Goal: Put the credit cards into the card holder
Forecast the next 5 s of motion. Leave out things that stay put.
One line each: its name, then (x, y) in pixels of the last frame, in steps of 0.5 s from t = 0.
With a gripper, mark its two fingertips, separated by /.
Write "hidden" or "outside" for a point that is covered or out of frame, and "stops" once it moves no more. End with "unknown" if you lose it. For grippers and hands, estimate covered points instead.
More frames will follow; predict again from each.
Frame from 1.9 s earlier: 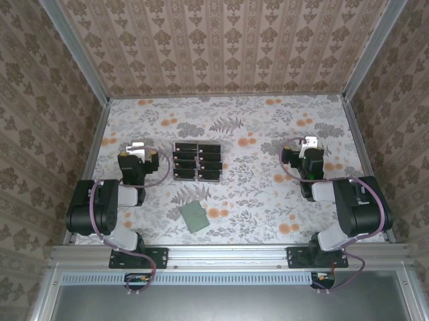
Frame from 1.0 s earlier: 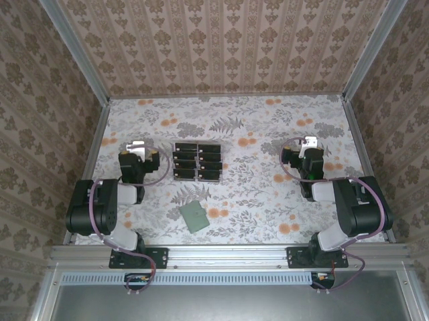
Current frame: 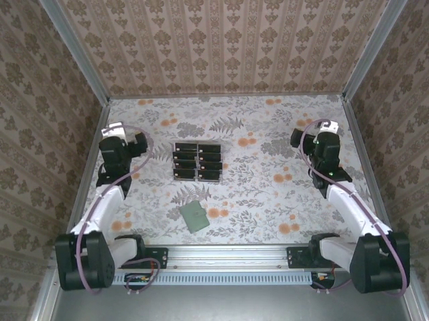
green card holder wallet: (194, 217) (194, 217) (194, 217) (194, 217) (194, 217) (194, 217) (197, 214) (211, 205) (227, 199) (232, 193) (237, 185)
robot's left gripper: (112, 139)/(138, 134) (134, 156)/(158, 151) (148, 173)/(172, 168) (147, 185)/(170, 177) (138, 188)/(158, 175) (139, 186)/(158, 173) (140, 186)/(159, 173) (146, 185)/(166, 174) (170, 180)/(192, 176) (190, 179)/(211, 175) (206, 173)/(225, 165)
robot's right gripper: (300, 131)/(324, 137) (283, 146)/(305, 151) (240, 187)/(260, 183) (203, 206)/(218, 198) (190, 216)/(199, 208) (194, 215)/(201, 209) (198, 210)/(200, 208) (213, 201)/(213, 201) (228, 196)/(229, 196) (232, 191)/(233, 191) (239, 182)/(240, 182)

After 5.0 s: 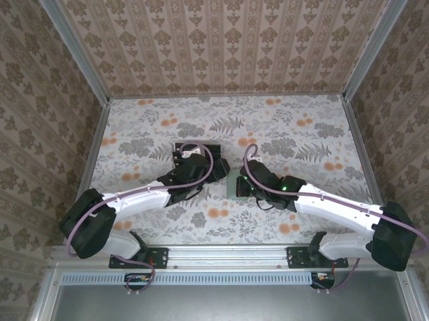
green card holder wallet: (237, 185) (240, 181) (241, 182) (240, 183) (238, 183) (238, 183) (237, 183) (246, 190) stops
robot's left gripper: (206, 172)/(225, 165) (221, 172)/(236, 163) (235, 166)/(235, 166) (234, 163)/(235, 163) (235, 162)/(235, 162) (234, 162)/(235, 162) (233, 164)/(233, 164) (227, 169)/(238, 166) (222, 178)/(236, 177) (227, 176)/(240, 176) (220, 184)/(230, 185)
robot's right gripper: (239, 182)/(240, 182) (242, 178)/(242, 178) (244, 176)/(245, 176) (251, 177)/(257, 178) (237, 178)/(249, 180) (241, 178)/(242, 179) (253, 182)/(254, 182) (257, 183)/(258, 183) (255, 181)/(256, 181) (255, 181)/(256, 181) (264, 186)/(264, 186)

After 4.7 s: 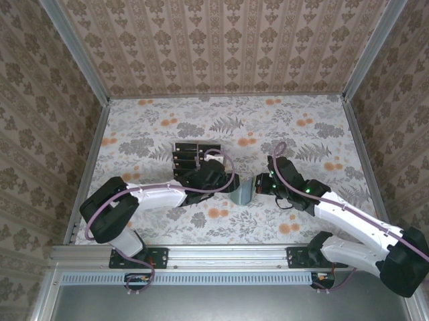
clear rack of black cards: (197, 161) (197, 161) (197, 161) (197, 161) (197, 161) (197, 161) (200, 160) (214, 153) (235, 142) (242, 140) (242, 141)
black credit card: (184, 174) (184, 174) (184, 174) (184, 174) (184, 174) (184, 174) (188, 173) (203, 167) (226, 156) (231, 153) (231, 153)
robot's left gripper: (224, 179)/(236, 179) (220, 187)/(229, 188) (218, 191)/(232, 193) (175, 152)/(195, 146) (152, 156)/(167, 142) (163, 154)/(177, 142) (173, 153)/(186, 141) (189, 146)/(203, 134) (210, 136)/(226, 127) (216, 132)/(232, 123) (194, 131)/(208, 121)
robot's right gripper: (257, 180)/(258, 180) (268, 190)/(269, 190) (268, 189)/(278, 193) (250, 167)/(268, 170) (212, 174)/(232, 170) (215, 170)/(235, 166) (223, 163)/(243, 160) (237, 154)/(257, 155) (258, 144)/(277, 148) (263, 144)/(282, 150) (262, 144)/(281, 151)

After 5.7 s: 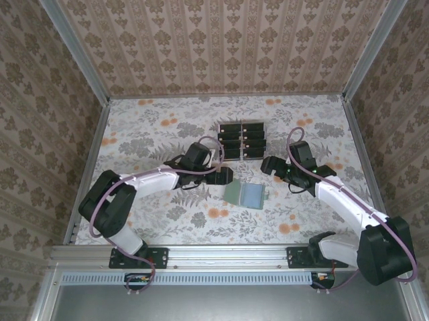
green card holder wallet: (245, 194) (244, 194) (238, 194) (229, 194) (221, 194) (219, 193) (219, 192) stops
robot's left gripper: (211, 176)/(230, 177) (223, 183)/(235, 184) (231, 184)/(231, 184) (213, 184)/(213, 184) (205, 187)/(205, 186) (203, 186)/(203, 186) (203, 185)/(203, 185) (201, 184)/(203, 184) (185, 181)/(200, 177) (171, 186)/(187, 179) (159, 189)/(175, 181)
robot's right gripper: (265, 166)/(285, 174) (264, 168)/(283, 176) (255, 172)/(266, 176) (229, 186)/(241, 186) (222, 186)/(234, 187) (222, 188)/(234, 190) (213, 187)/(225, 190) (208, 189)/(220, 191) (202, 183)/(214, 186) (193, 185)/(205, 187) (182, 185)/(194, 186)

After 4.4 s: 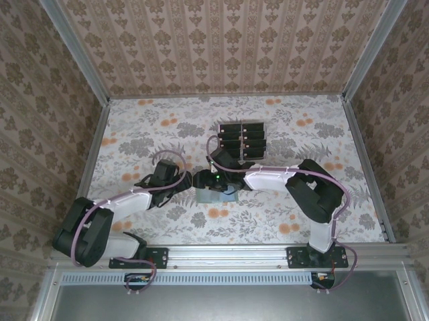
robot's left gripper: (173, 185)/(189, 179) (163, 187)/(179, 179) (162, 188)/(179, 181) (170, 180)/(186, 174) (171, 182)/(188, 176) (173, 183)/(190, 177) (175, 182)/(191, 177) (171, 180)/(188, 174) (158, 180)/(174, 172) (144, 179)/(159, 167) (156, 181)/(172, 172)
robot's right gripper: (194, 184)/(206, 186) (186, 184)/(198, 185) (184, 182)/(199, 182) (207, 188)/(225, 187) (212, 190)/(231, 188) (205, 191)/(223, 191) (199, 192)/(215, 192) (192, 191)/(209, 191) (180, 188)/(196, 187) (167, 185)/(182, 183) (182, 161)/(198, 161)

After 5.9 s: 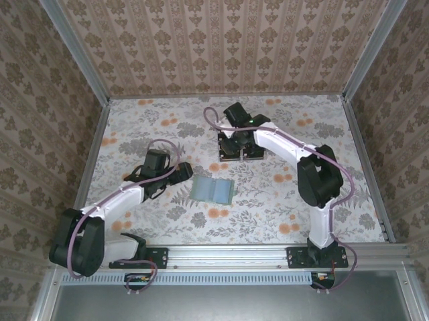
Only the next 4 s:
black credit card: (231, 154) (231, 154) (229, 153) (229, 154) (228, 154) (228, 154) (227, 152) (225, 148) (220, 147)
robot's right gripper: (227, 148)/(233, 143) (224, 151)/(229, 145) (227, 152)/(231, 147) (229, 150)/(230, 148) (229, 152)/(231, 150) (230, 151)/(230, 151) (228, 151)/(229, 151) (225, 147)/(225, 146) (223, 144)/(223, 144)

